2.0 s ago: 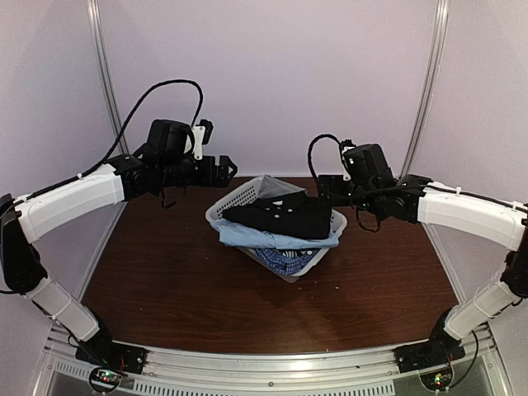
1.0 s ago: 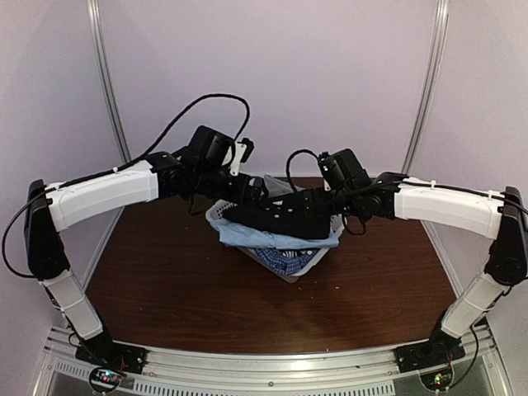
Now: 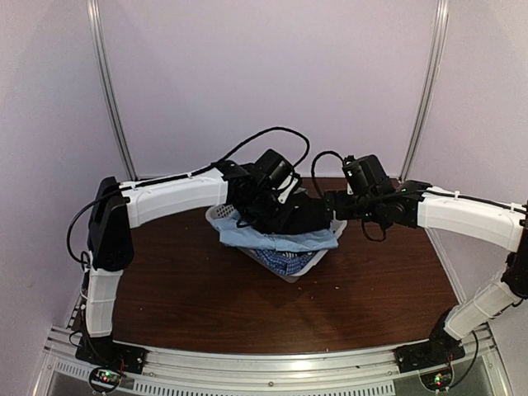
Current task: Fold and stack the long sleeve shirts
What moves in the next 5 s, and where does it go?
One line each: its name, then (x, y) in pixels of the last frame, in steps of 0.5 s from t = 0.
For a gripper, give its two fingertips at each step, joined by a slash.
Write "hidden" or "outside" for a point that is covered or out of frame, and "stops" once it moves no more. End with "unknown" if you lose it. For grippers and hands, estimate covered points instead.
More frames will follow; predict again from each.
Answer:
black long sleeve shirt: (285, 212) (253, 182) (191, 134) (177, 157) (181, 176) (211, 190) (263, 215) (266, 271) stops
white laundry basket: (276, 228) (276, 228) (276, 228) (297, 219) (344, 202) (372, 199) (372, 199) (373, 199) (377, 197) stops
light blue shirt: (275, 230) (275, 230) (275, 230) (294, 219) (336, 196) (365, 192) (365, 192) (366, 192) stops
blue checkered shirt: (283, 252) (283, 252) (283, 252) (295, 238) (323, 208) (346, 200) (346, 200) (348, 200) (355, 199) stops
gray shirt: (279, 196) (279, 196) (279, 196) (306, 192) (363, 183) (396, 186) stops
left gripper: (294, 225)/(295, 220) (259, 178)/(260, 174) (202, 114)/(202, 110) (187, 137)/(187, 133) (191, 155)/(191, 151) (216, 168)/(216, 164) (260, 191)/(262, 186) (245, 211)/(247, 205) (285, 254)/(292, 242) (300, 261)/(310, 246) (294, 243)/(297, 238)
right gripper: (323, 205)/(325, 198) (310, 205)/(312, 197) (280, 203)/(283, 196) (304, 204)/(308, 197) (354, 198)/(359, 195) (377, 193)/(382, 190) (319, 179)/(321, 173) (300, 218)/(298, 207) (322, 237)/(320, 224) (323, 230)/(322, 219) (321, 232)/(319, 220)

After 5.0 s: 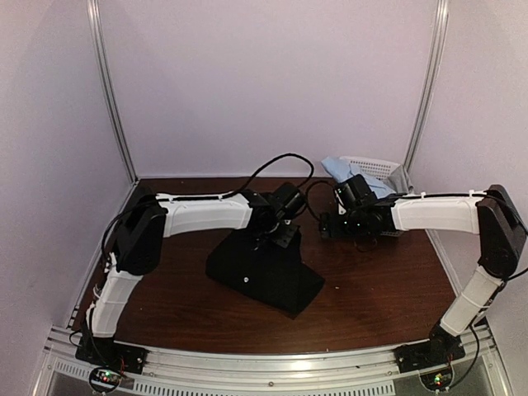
black long sleeve shirt: (266, 268) (267, 253) (246, 260) (251, 248) (247, 241) (244, 243) (245, 243) (245, 245) (243, 248) (240, 245) (234, 236)
left gripper: (294, 242)/(296, 237) (274, 209)/(276, 204) (223, 228)/(223, 223) (218, 205)/(218, 200) (212, 188)/(212, 183) (205, 202)/(205, 194) (211, 230)/(210, 218) (204, 225)/(205, 215) (199, 211)/(199, 205) (200, 199)/(199, 195) (192, 187)/(192, 183)
right gripper: (321, 233)/(319, 220) (308, 242)/(306, 229) (266, 267)/(261, 255) (280, 268)/(277, 260) (285, 265)/(284, 257) (264, 247)/(260, 234) (242, 259)/(237, 248) (246, 281)/(242, 273) (265, 305)/(262, 299) (276, 288)/(273, 280) (280, 252)/(277, 241)

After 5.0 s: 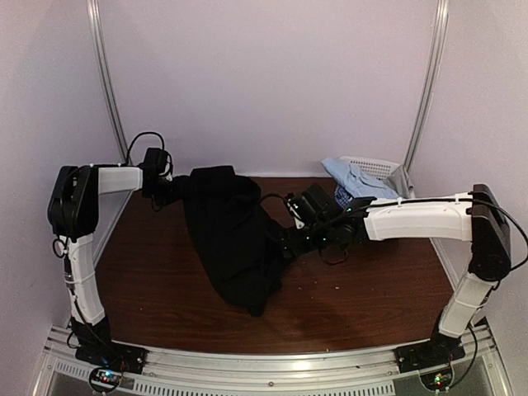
black long sleeve shirt: (234, 236) (236, 239) (240, 243) (248, 257) (250, 260) (250, 260) (250, 260) (250, 260) (248, 257) (240, 250) (240, 250)
left gripper: (192, 187)/(192, 183) (189, 193)/(189, 183) (207, 221)/(208, 211) (199, 222)/(200, 212) (195, 217)/(196, 208) (192, 210)/(192, 200) (189, 203)/(189, 193) (189, 211)/(191, 204) (198, 202)/(198, 198) (199, 179)/(198, 174) (201, 200)/(202, 189)
right gripper: (281, 253)/(278, 243) (269, 234)/(266, 223) (290, 255)/(287, 249) (297, 274)/(294, 263) (288, 276)/(284, 265) (276, 286)/(272, 275) (265, 295)/(260, 284) (252, 303)/(247, 294) (243, 309)/(240, 304) (226, 289)/(220, 278) (259, 229)/(255, 219)

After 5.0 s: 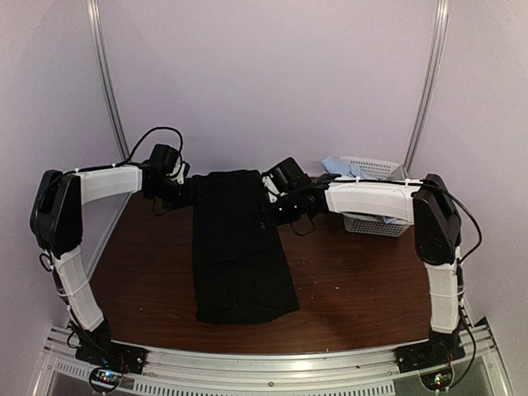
black long sleeve shirt: (240, 250) (240, 250) (240, 250) (240, 250) (241, 250) (243, 250) (243, 250) (242, 247) (235, 232) stops
left gripper: (201, 200)/(202, 189) (204, 255)/(209, 245) (209, 256)/(215, 246) (212, 254)/(217, 246) (215, 250)/(218, 246) (215, 253)/(217, 249) (204, 237)/(205, 232) (182, 206)/(182, 202) (119, 137)/(118, 132) (107, 115)/(106, 110) (126, 136)/(127, 127)
right gripper: (260, 228)/(256, 217) (252, 236)/(248, 227) (254, 241)/(248, 233) (254, 242)/(249, 236) (253, 241)/(250, 237) (255, 236)/(251, 232) (258, 228)/(255, 224) (271, 211)/(269, 206) (333, 147)/(333, 142) (346, 127)/(346, 120) (334, 145)/(332, 135)

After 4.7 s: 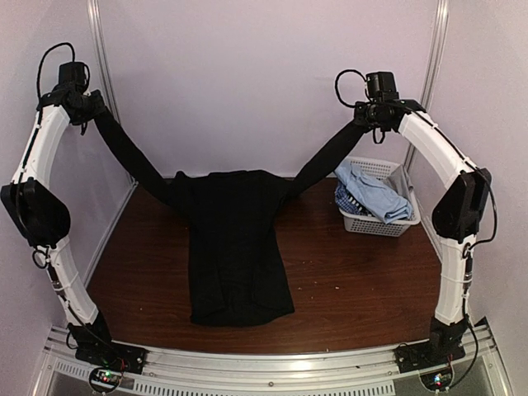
black long sleeve shirt: (235, 229) (235, 235) (235, 239) (235, 240) (235, 246) (235, 248) (235, 248) (238, 249) (241, 251) stops
left gripper: (105, 109)/(103, 101) (147, 162)/(149, 151) (171, 204)/(177, 193) (156, 219)/(163, 214) (144, 216)/(150, 211) (147, 199)/(156, 188) (171, 227)/(179, 219) (183, 244)/(190, 238) (181, 246)/(188, 240) (178, 238)/(185, 230) (159, 229)/(168, 220)
right gripper: (355, 120)/(355, 110) (314, 169)/(310, 159) (292, 205)/(286, 197) (310, 213)/(304, 208) (326, 211)/(319, 207) (315, 210)/(308, 202) (298, 240)/(292, 232) (294, 260)/(289, 254) (307, 266)/(301, 260) (306, 257)/(301, 249) (289, 245)/(283, 236)

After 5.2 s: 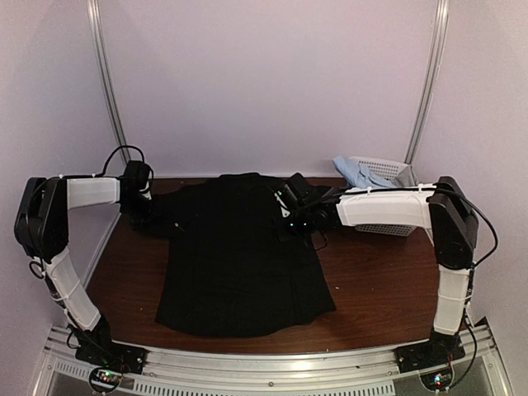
left gripper: (151, 225)/(161, 217) (143, 238)/(159, 231) (156, 233)/(161, 229) (169, 217)/(172, 213) (198, 199)/(200, 194) (211, 189)/(213, 185) (209, 191)/(211, 185) (185, 218)/(185, 208) (161, 304)/(168, 292) (160, 310)/(165, 302) (158, 316)/(163, 311)
right gripper: (281, 241)/(276, 231) (275, 244)/(269, 234) (273, 243)/(267, 234) (266, 238)/(261, 227) (237, 223)/(233, 210) (217, 235)/(212, 224) (213, 212)/(210, 205) (243, 193)/(242, 188) (259, 185)/(257, 180) (259, 181)/(257, 176) (259, 177)/(257, 172)

